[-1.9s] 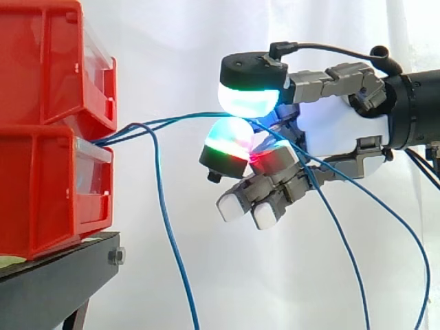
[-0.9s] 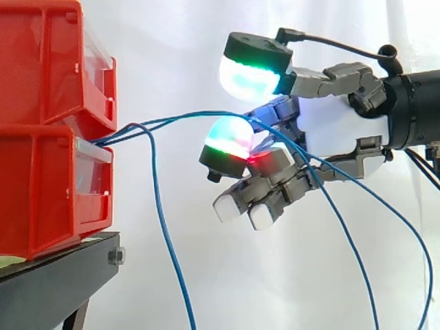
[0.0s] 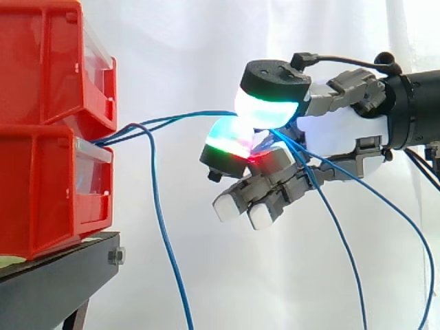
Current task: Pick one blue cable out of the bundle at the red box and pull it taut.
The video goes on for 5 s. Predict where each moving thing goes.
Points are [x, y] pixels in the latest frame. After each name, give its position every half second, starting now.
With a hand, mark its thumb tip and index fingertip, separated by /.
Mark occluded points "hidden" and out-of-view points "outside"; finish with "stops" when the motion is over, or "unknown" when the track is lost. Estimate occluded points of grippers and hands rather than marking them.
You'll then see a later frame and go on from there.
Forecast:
blue cable: [301, 148] [298, 149] [298, 148] [299, 148] [296, 148] [295, 149] [292, 149] [296, 150] stops
robot hand: [252, 122]/[236, 123] [236, 96]/[236, 123] [240, 109]/[236, 122] [251, 113]/[236, 123] [244, 107]/[235, 123] [237, 109]/[234, 123] [240, 112]/[235, 124] [246, 119]/[235, 124] [246, 108]/[234, 124] [244, 99]/[234, 124] [242, 113]/[236, 124]

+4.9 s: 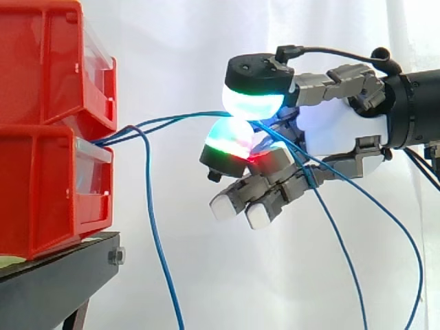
blue cable: [297, 148] [296, 148] [295, 148] [294, 147] [299, 143] [304, 140] [305, 139] [306, 140] [298, 143] stops
blue cable: [277, 137] [277, 137] [277, 136] [276, 136] [271, 133] [222, 190] [198, 205] [184, 206] stops
robot hand: [243, 113]/[236, 124] [241, 113]/[236, 124] [240, 112]/[236, 124] [240, 112]/[236, 124] [243, 110]/[236, 119] [256, 120]/[238, 117] [249, 114]/[238, 116] [236, 103]/[238, 117] [240, 107]/[239, 119] [244, 111]/[239, 118] [238, 100]/[238, 117]

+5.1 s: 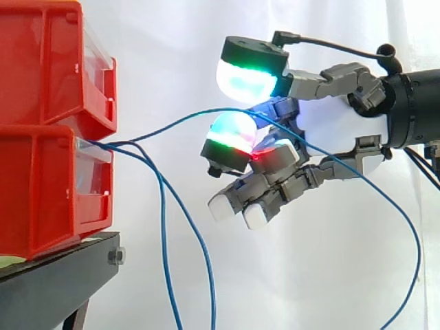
blue cable: [300, 140] [300, 143] [298, 143] [294, 140] [290, 138] [286, 135] [283, 134] [279, 133] [280, 140] [271, 173] [259, 213]
blue cable: [184, 207] [183, 207] [183, 207] [183, 207] [182, 207] [182, 207] [182, 207] [181, 207] [180, 207] [177, 209] [174, 212]
robot hand: [236, 97]/[238, 117] [234, 106]/[238, 119] [236, 107]/[239, 121] [239, 105]/[239, 122] [242, 102]/[239, 122] [244, 102]/[239, 123] [246, 109]/[239, 123] [248, 115]/[239, 124] [251, 123]/[242, 129] [266, 167]/[257, 171] [285, 219]/[275, 222]

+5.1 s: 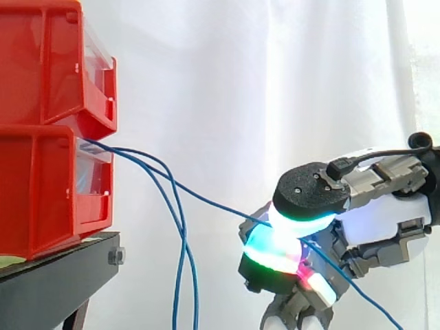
blue cable: [257, 221] [258, 213] [258, 211] [257, 212] [256, 213] [256, 214] [240, 218] [201, 228] [216, 217] [222, 209] [227, 201]
robot hand: [289, 230]/[278, 232] [282, 220]/[271, 223] [280, 217]/[269, 220] [281, 219]/[270, 222] [282, 221]/[270, 223] [282, 222]/[271, 223] [282, 222]/[271, 223] outside outside outside outside

